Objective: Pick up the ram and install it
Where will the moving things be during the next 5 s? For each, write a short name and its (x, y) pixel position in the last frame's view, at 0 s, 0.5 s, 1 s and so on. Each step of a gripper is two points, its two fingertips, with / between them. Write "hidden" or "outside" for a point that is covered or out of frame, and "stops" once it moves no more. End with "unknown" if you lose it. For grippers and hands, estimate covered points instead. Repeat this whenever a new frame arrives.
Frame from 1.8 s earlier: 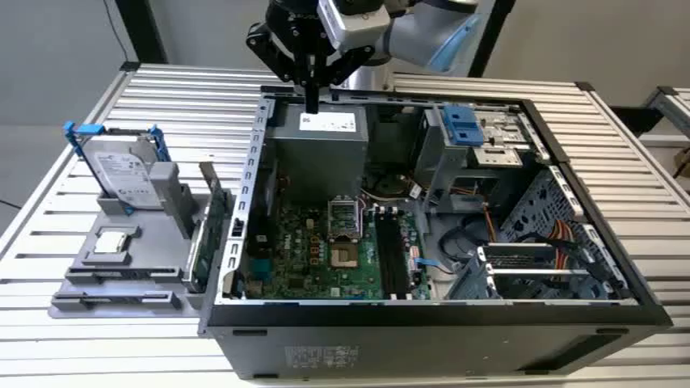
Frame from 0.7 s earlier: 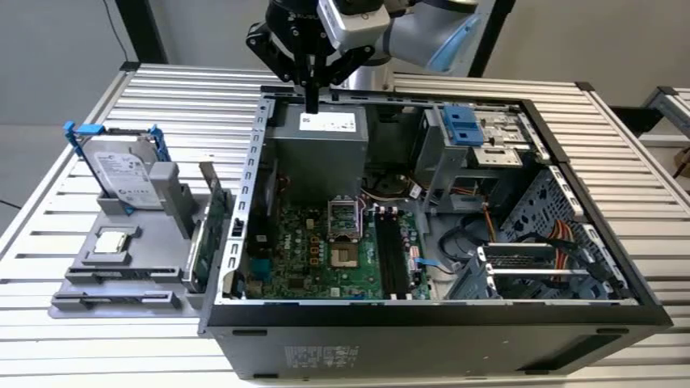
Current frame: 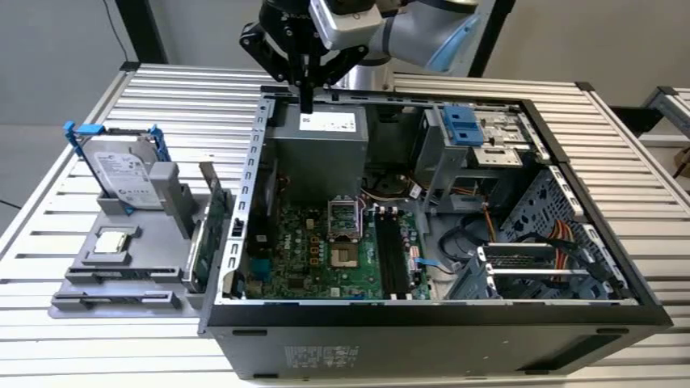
gripper: (308, 108)/(308, 108) (296, 108)/(296, 108) (288, 107)/(288, 107) (280, 107)/(280, 107) (269, 107)/(269, 107) (258, 106)/(258, 106) (247, 106)/(247, 106) (234, 106)/(234, 106) (220, 105)/(220, 105) (207, 105)/(207, 105) (195, 104)/(195, 104)

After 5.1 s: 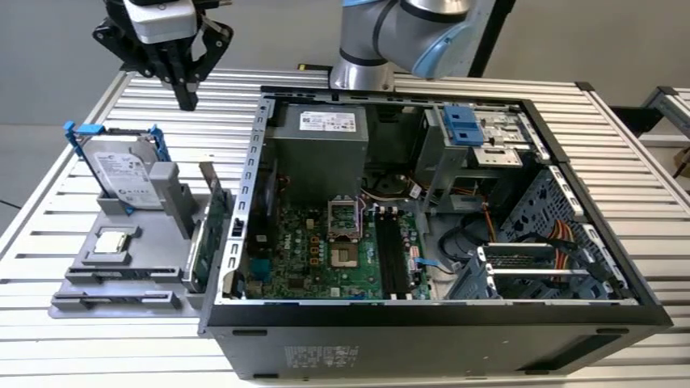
gripper: (192, 104)/(192, 104) (180, 104)/(180, 104) (168, 104)/(168, 104) (155, 103)/(155, 103) (143, 103)/(143, 103) (131, 102)/(131, 102) (119, 102)/(119, 102) (109, 102)/(109, 102) (105, 103)/(105, 103) (99, 110)/(99, 110) (93, 120)/(93, 120)

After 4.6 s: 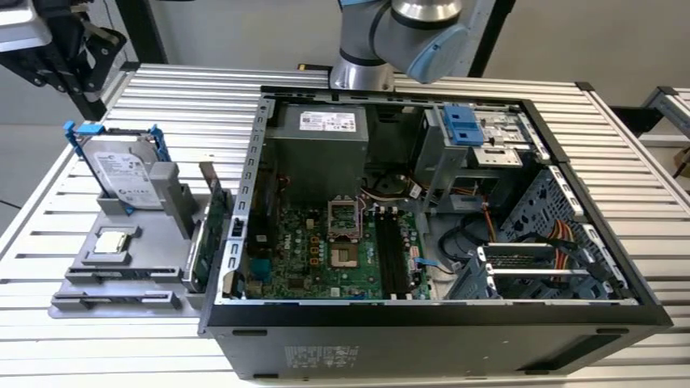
gripper: (98, 113)/(98, 113) (93, 121)/(93, 121) (90, 124)/(90, 124) (84, 135)/(84, 135) (76, 147)/(76, 147) (69, 158)/(69, 158) (65, 164)/(65, 164) (63, 168)/(63, 168) stops

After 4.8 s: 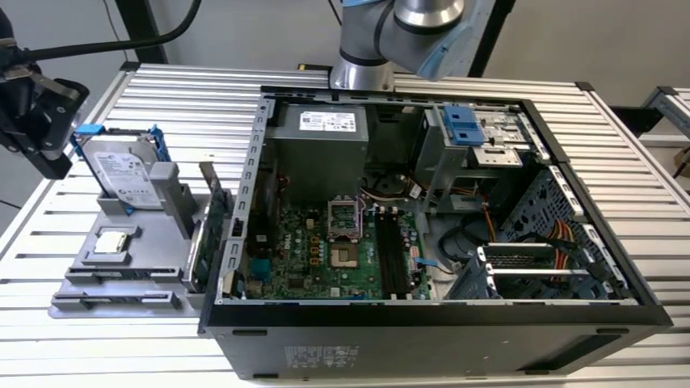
gripper: (61, 170)/(61, 170) (61, 171)/(61, 171) (60, 172)/(60, 172) (56, 180)/(56, 180) (52, 186)/(52, 186) stops

